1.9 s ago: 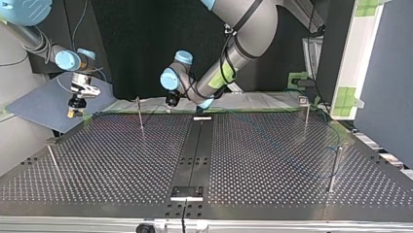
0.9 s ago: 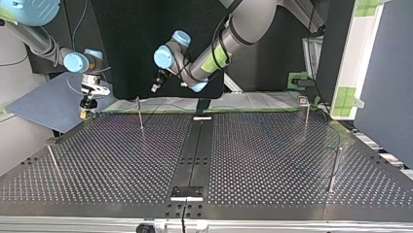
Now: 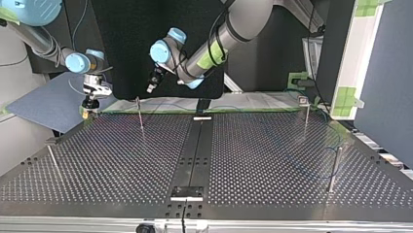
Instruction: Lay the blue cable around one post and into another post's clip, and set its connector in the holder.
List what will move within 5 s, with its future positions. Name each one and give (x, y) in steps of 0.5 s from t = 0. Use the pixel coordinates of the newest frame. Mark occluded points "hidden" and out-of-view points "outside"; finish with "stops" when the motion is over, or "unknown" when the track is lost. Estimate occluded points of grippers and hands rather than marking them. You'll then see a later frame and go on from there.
robot's left gripper: (150, 88) (153, 88) (153, 87) (155, 87) (152, 88) (154, 92) (161, 96) (174, 108) (177, 106) (190, 101) (206, 89)

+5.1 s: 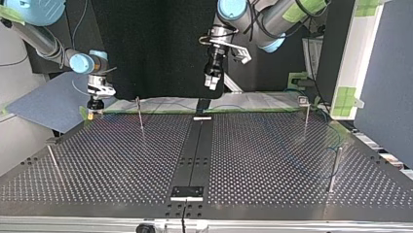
blue cable: (263, 124) (263, 124) (264, 124) (264, 124) (263, 125) (262, 125) (259, 126) (251, 128) (244, 130) (239, 130) (238, 129)
grey cable connector: (97, 116) (98, 116) (100, 116) (101, 116) (102, 118) (103, 120) (105, 124) (103, 129) (85, 130) (73, 127) (72, 114)
robot's left gripper: (209, 87) (218, 74) (226, 60) (231, 48) (233, 47) stops
robot's right gripper: (95, 116) (96, 116) (98, 117) (99, 117) (100, 117) (98, 120) (105, 124) (100, 129) (82, 132) (68, 128) (69, 114)

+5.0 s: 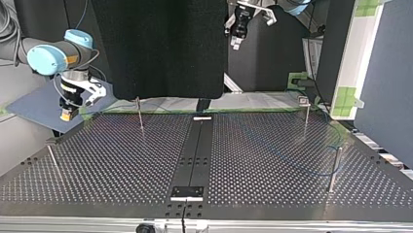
grey cable connector: (72, 114) (66, 120) (60, 126) (54, 131) (57, 131) (59, 132) (57, 132) (54, 132) (52, 133) (55, 133) (57, 133)
robot's right gripper: (69, 114) (60, 122) (54, 126) (51, 131) (54, 132) (56, 132) (56, 132) (47, 133) (49, 133) (54, 131) (56, 133)

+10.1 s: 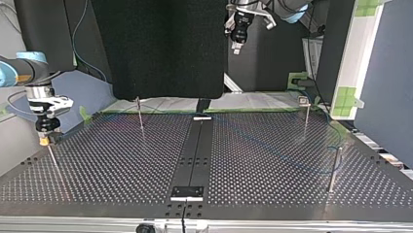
robot's left gripper: (235, 50) (235, 50) (235, 50) (234, 49) (231, 48) (231, 48) (229, 53) (230, 64) (239, 65) (241, 67) (247, 66)
robot's right gripper: (51, 138) (46, 137) (38, 132) (36, 121) (53, 116) (81, 102) (109, 102) (139, 100) (157, 90) (176, 78) (179, 73)

